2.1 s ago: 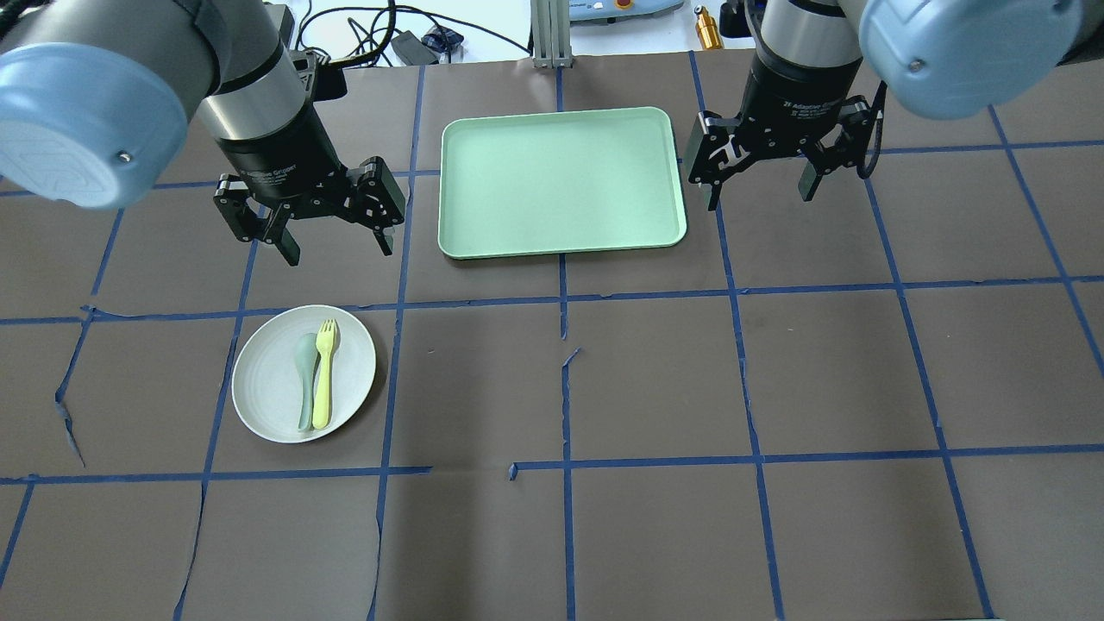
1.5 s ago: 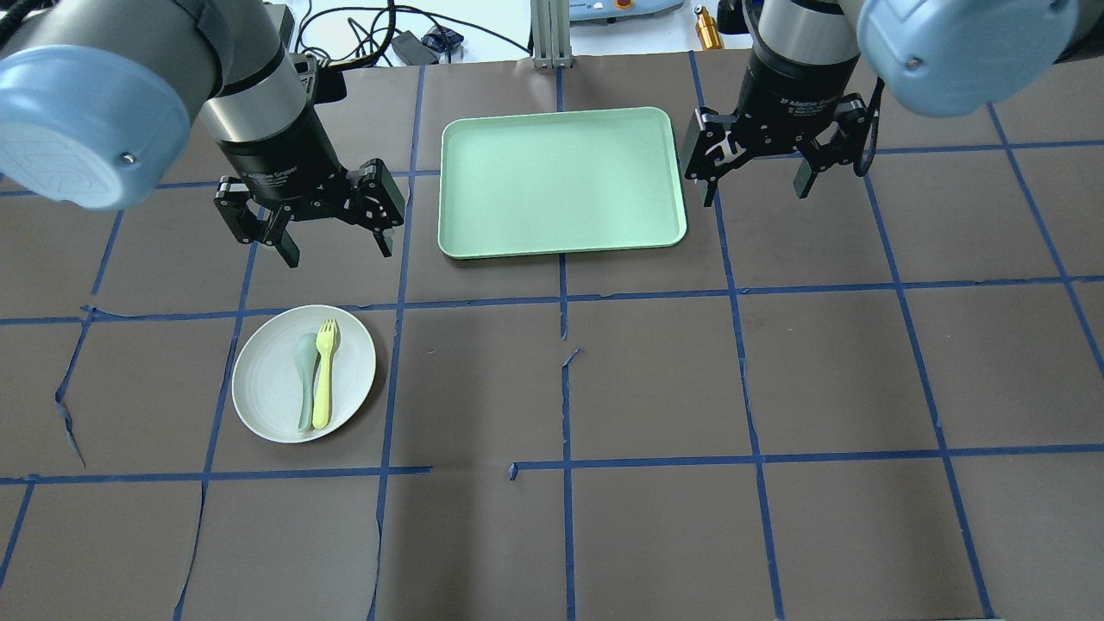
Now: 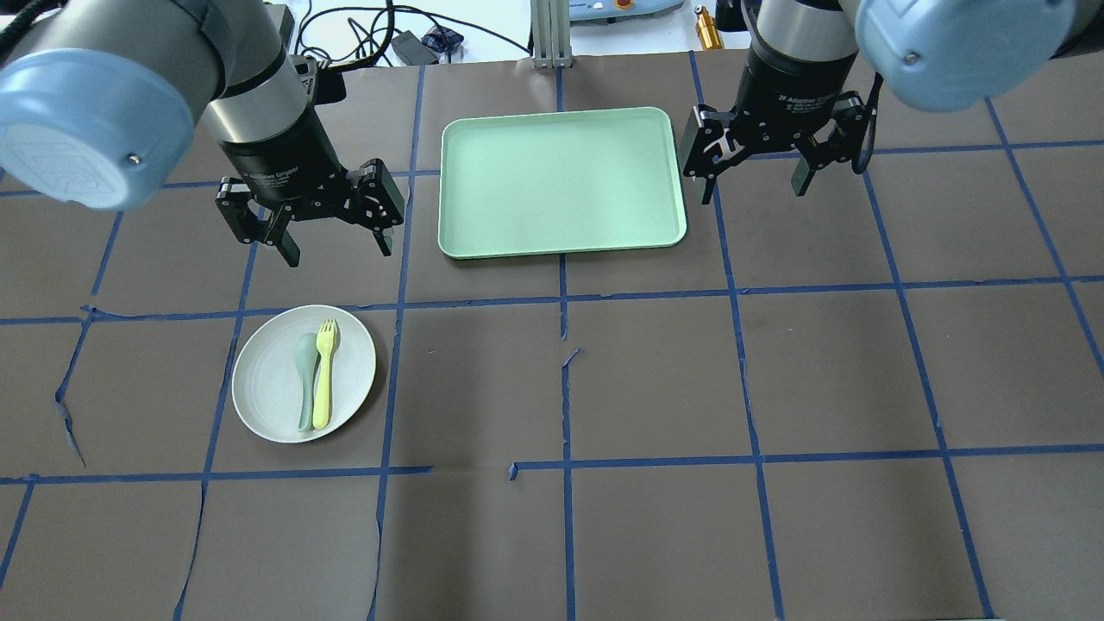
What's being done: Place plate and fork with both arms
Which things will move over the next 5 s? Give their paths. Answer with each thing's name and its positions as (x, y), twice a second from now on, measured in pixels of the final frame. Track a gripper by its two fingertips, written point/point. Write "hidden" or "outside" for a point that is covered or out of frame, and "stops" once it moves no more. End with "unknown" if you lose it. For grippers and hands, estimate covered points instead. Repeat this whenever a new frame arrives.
white round plate: (304, 374) (304, 374) (304, 374) (304, 374) (304, 374) (302, 370) (297, 358) (313, 277) (448, 181) (533, 168) (570, 181)
yellow fork: (324, 374) (324, 374) (324, 374) (324, 374) (324, 374) (322, 371) (316, 359) (332, 280) (462, 184) (544, 175) (578, 186)
pale green spoon: (305, 379) (305, 379) (305, 379) (305, 379) (305, 379) (303, 376) (297, 366) (313, 290) (445, 196) (528, 184) (563, 194)
robot's left gripper: (302, 261)/(386, 250) (295, 258)/(378, 247) (226, 278)/(300, 268) (179, 341)/(239, 331) (209, 384)/(253, 373) (236, 394)/(253, 390) (233, 372)/(235, 372) (240, 298)/(242, 297) (383, 208)/(386, 207) (474, 187)/(477, 186) (510, 195)/(512, 195)

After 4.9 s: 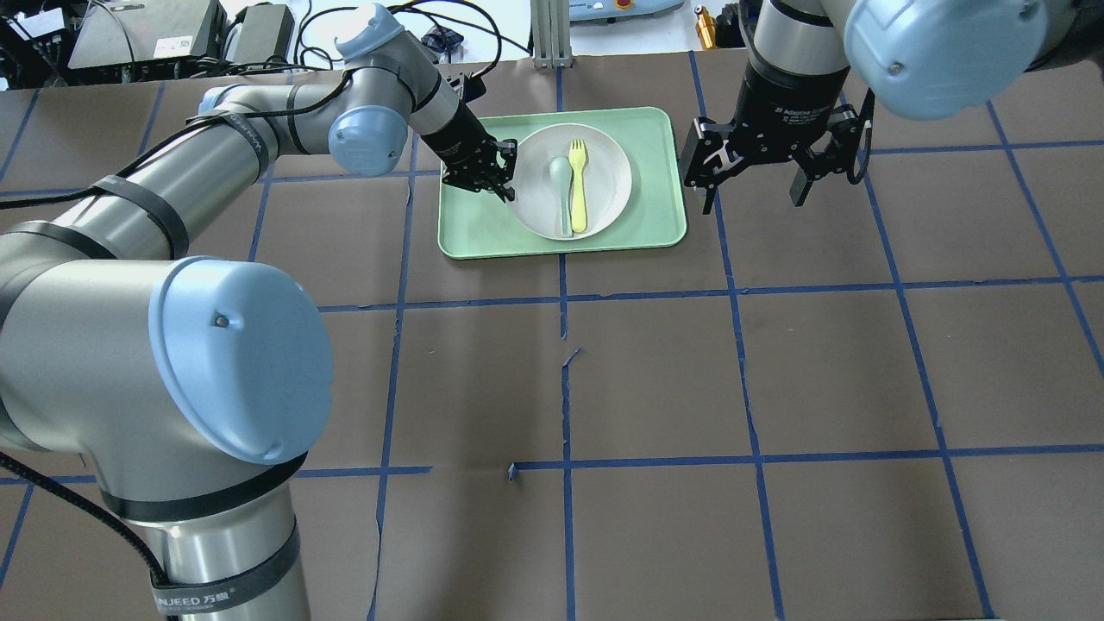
yellow fork: (578, 186) (581, 185) (581, 185) (581, 185) (581, 185) (581, 185) (582, 184) (588, 177) (598, 150) (647, 138) (649, 157)
robot's left gripper: (508, 197)/(510, 196) (497, 174)/(524, 165) (387, 162)/(443, 152) (294, 171)/(356, 168) (274, 184)/(338, 180) (266, 195)/(331, 191) stops
robot's right gripper: (708, 206)/(791, 200) (697, 183)/(777, 177) (639, 131)/(706, 131) (593, 141)/(618, 143) (578, 167)/(599, 169) (577, 181)/(599, 182) (577, 188)/(600, 189) (584, 186)/(595, 187) (584, 161)/(596, 162) (643, 140)/(654, 141) (653, 170)/(663, 171)

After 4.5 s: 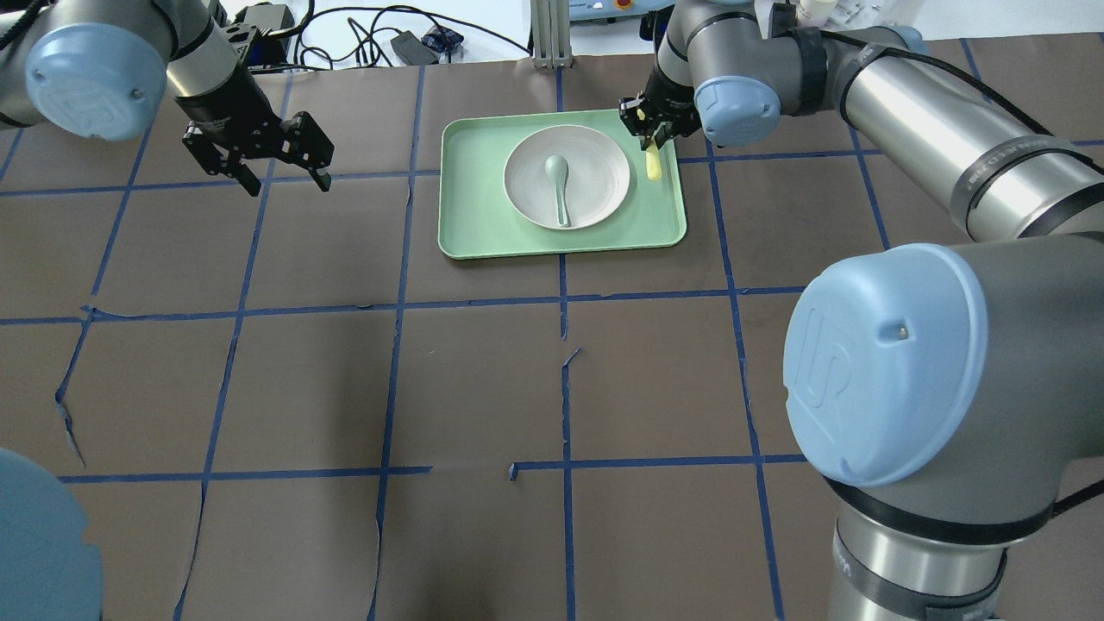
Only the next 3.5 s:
yellow fork: (652, 138) (649, 159) (647, 178) stops
robot's left gripper: (260, 192)/(325, 187) (261, 193)/(326, 188) (260, 196)/(326, 191) (252, 186)/(321, 181) (261, 183)/(336, 173) (278, 202)/(358, 194) (253, 219)/(341, 212) (250, 223)/(338, 217)
robot's right gripper: (645, 143)/(657, 143) (652, 171)/(663, 172) (638, 168)/(678, 171) (681, 153)/(749, 151) (713, 170)/(796, 167) (704, 176)/(791, 175) stops

